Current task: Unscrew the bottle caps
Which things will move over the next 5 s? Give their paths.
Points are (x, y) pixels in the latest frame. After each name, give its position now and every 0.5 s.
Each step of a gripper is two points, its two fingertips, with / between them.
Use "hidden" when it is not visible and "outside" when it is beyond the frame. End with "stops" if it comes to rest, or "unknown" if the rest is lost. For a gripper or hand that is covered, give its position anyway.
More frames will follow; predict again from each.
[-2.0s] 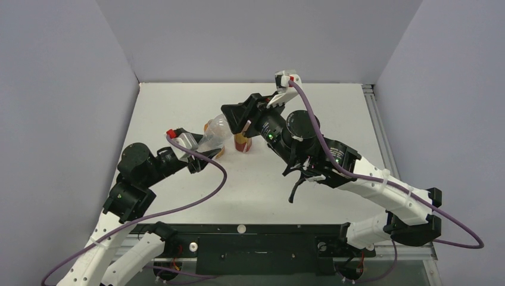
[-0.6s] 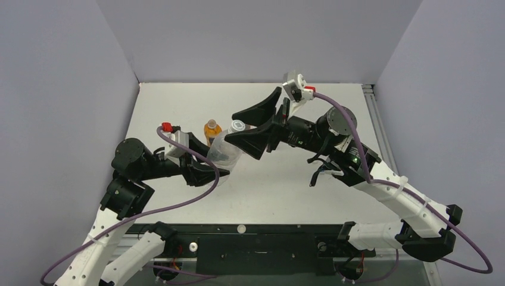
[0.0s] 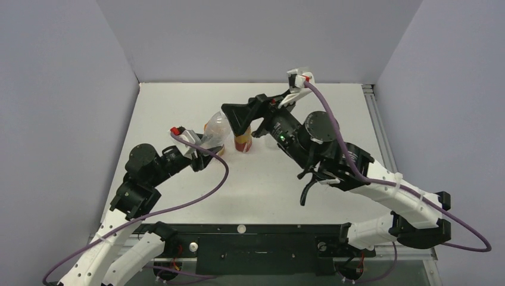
large clear plastic bottle: (215, 132) (212, 131) (215, 132) (225, 154) (223, 148) (216, 138) (214, 135) (221, 142) (228, 161) (225, 155) (220, 145)
white bottle cap: hidden hidden hidden (240, 136) (236, 124) hidden hidden hidden (242, 139) hidden hidden
robot's left gripper: (214, 137)/(220, 145) (212, 135)/(219, 143) (213, 136)/(220, 144) (231, 165)/(231, 176) (226, 155)/(229, 165) (216, 140)/(222, 149) (215, 139)/(222, 148) (222, 146)/(227, 155) (231, 170)/(231, 181) (230, 166)/(231, 177) (220, 141)/(225, 150)
robot's right gripper: (223, 106)/(248, 99) (219, 107)/(231, 105) (220, 105)/(229, 103) (236, 136)/(238, 127) (232, 129)/(247, 109) (212, 109)/(234, 102) (220, 108)/(230, 106) (224, 115)/(231, 110) (235, 142)/(237, 133) (230, 139)/(240, 115) (231, 110)/(259, 102)

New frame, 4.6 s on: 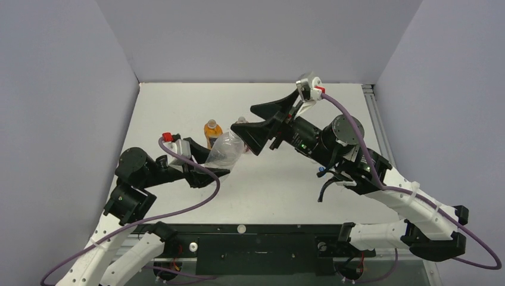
large clear plastic bottle: (224, 153) (218, 142) (214, 133) (214, 133) (215, 133) (215, 133) (215, 132) (224, 144) (227, 149) (230, 154) (230, 155)
robot's left gripper: (227, 158)/(230, 169) (217, 138)/(224, 147) (216, 136)/(222, 145) (215, 136)/(222, 145) (215, 136)/(222, 145) (215, 136)/(222, 145) (215, 136)/(222, 145) (226, 151)/(230, 161) (229, 159)/(231, 169) stops
robot's right gripper: (232, 125)/(250, 107) (225, 109)/(253, 104) (224, 106)/(237, 105) (224, 104)/(236, 102) (226, 103)/(237, 101) (220, 106)/(237, 103) (224, 105)/(233, 103) (235, 121)/(240, 114) (268, 110)/(271, 102) (294, 103)/(301, 101) (306, 156)/(313, 158)

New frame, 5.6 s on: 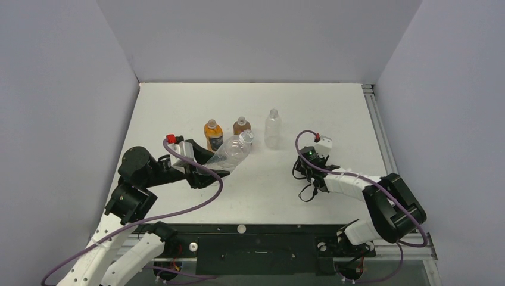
large clear plastic bottle: (230, 154) (231, 151) (231, 149) (232, 149) (240, 153) (252, 156) (261, 158) (258, 159) (255, 160) stops
robot's left gripper: (227, 159)/(230, 170) (228, 159)/(230, 170) (230, 157)/(232, 167) (230, 157)/(232, 167) (222, 146)/(233, 170) (189, 146)/(208, 157) (178, 155)/(200, 162) (176, 150)/(199, 156) (177, 147)/(199, 153) (176, 145)/(198, 151) (171, 140)/(195, 145)
robot's right gripper: (302, 164)/(312, 168) (297, 134)/(313, 139) (263, 134)/(272, 116) (232, 136)/(240, 125) (239, 131)/(244, 125) (252, 149)/(259, 144) (256, 143)/(263, 140) (252, 146)/(259, 143) (248, 149)/(261, 144) (246, 151)/(267, 143) (251, 141)/(276, 133)

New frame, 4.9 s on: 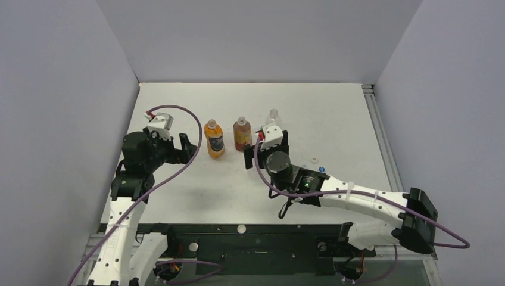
robot's right gripper: (246, 147)/(270, 138) (356, 104)/(382, 120) (359, 154)/(379, 169) (351, 143)/(372, 155) (343, 141)/(365, 150) stops

